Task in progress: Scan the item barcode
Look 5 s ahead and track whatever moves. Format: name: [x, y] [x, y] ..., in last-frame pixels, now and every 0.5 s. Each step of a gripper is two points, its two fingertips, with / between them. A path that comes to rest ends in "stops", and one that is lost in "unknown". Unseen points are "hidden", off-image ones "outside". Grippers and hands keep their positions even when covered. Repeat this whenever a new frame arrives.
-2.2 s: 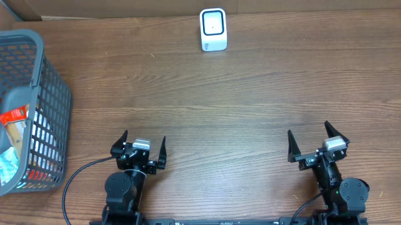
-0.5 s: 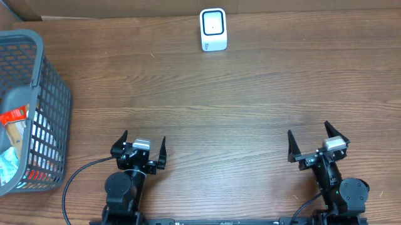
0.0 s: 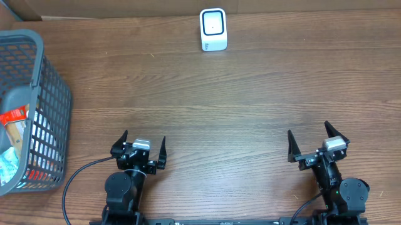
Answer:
robot's left gripper: [129, 132]/[161, 138] [129, 132]/[161, 138] [129, 132]/[161, 138] [129, 132]/[161, 138] [129, 132]/[161, 138] [129, 132]/[161, 138] [129, 132]/[161, 138] [129, 132]/[161, 138] [130, 131]/[162, 137] [104, 92]/[147, 99] [97, 43]/[142, 50]
robot's right gripper: [290, 131]/[324, 122] [290, 131]/[324, 122] [290, 131]/[324, 122] [290, 131]/[324, 122] [290, 131]/[324, 122] [290, 131]/[324, 122] [290, 131]/[324, 122] [290, 131]/[324, 122] [288, 131]/[322, 121] [289, 123]/[323, 110] [289, 87]/[322, 82]

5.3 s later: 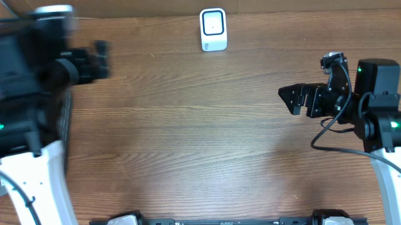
white tube with gold cap: hidden [38, 136] [38, 136] [38, 136] hidden [7, 100] [66, 67] [151, 71] [214, 108] [224, 128] [222, 131]
robot's left gripper: [50, 52]/[95, 45] outside outside/[8, 95] [21, 126]/[43, 107] [39, 139]/[56, 126] [24, 110]/[25, 110] [36, 35]/[37, 35] [172, 67]/[173, 67] [221, 106]/[221, 106] [222, 125]/[243, 124] [128, 48]/[156, 38]
robot's right gripper: [279, 92]/[308, 89] [278, 97]/[305, 96] [278, 100]/[306, 99] [280, 100]/[308, 100] stops

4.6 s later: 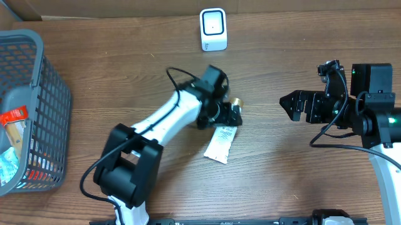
long pasta packet with red ends: [24, 144] [24, 144] [24, 144] [24, 144] [24, 144] [24, 144] [15, 135] [5, 124] [89, 82] [183, 113] [202, 126]
robot's left gripper: [216, 122]/[239, 121] [81, 47]/[110, 32] outside outside/[16, 117] [4, 145]/[29, 129] [14, 155]/[37, 140] [26, 148]/[27, 147] outside [81, 67]/[83, 67] [193, 119]/[194, 119] [168, 82]/[198, 80]
robot's right gripper: [281, 101]/[309, 102] [281, 101]/[309, 101] [281, 104]/[309, 104] [284, 105]/[314, 106] stops

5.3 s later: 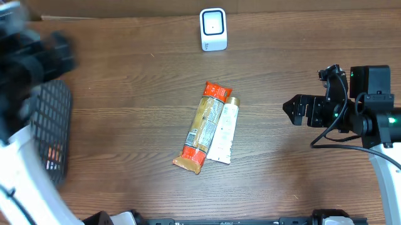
small orange and white pack: [53, 157] [53, 157] [53, 157] [53, 157] hidden [68, 51] [118, 80] [184, 118] stops
robot's left gripper: [25, 61]/[67, 43] outside/[4, 124] [16, 163]/[36, 136] [42, 173]/[56, 152] [36, 154]/[36, 154] outside [164, 72]/[164, 72] [180, 113]/[195, 112] [119, 61]/[151, 55] outside outside/[18, 128]

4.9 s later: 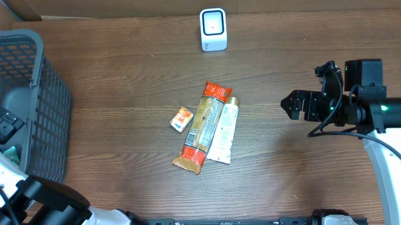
teal packet: [7, 165] [7, 165] hidden hidden [25, 153] [19, 92] [52, 67] [113, 93] [165, 116] stops
robot's left gripper: outside/[15, 127] outside/[23, 141] outside/[13, 156] [4, 173]/[18, 163] [14, 164]/[14, 163] outside [125, 67]/[125, 67] [175, 110]/[175, 110] [156, 107]/[177, 106] [148, 80]/[179, 78] [130, 61]/[161, 53]
robot's right gripper: [282, 104]/[311, 106] [281, 104]/[310, 106] [281, 106]/[310, 109] [281, 106]/[310, 109] [280, 106]/[309, 109] [280, 105]/[309, 107] [280, 104]/[308, 106] [278, 103]/[304, 107] [263, 109]/[287, 115] [230, 116]/[250, 121] [225, 128]/[239, 134]

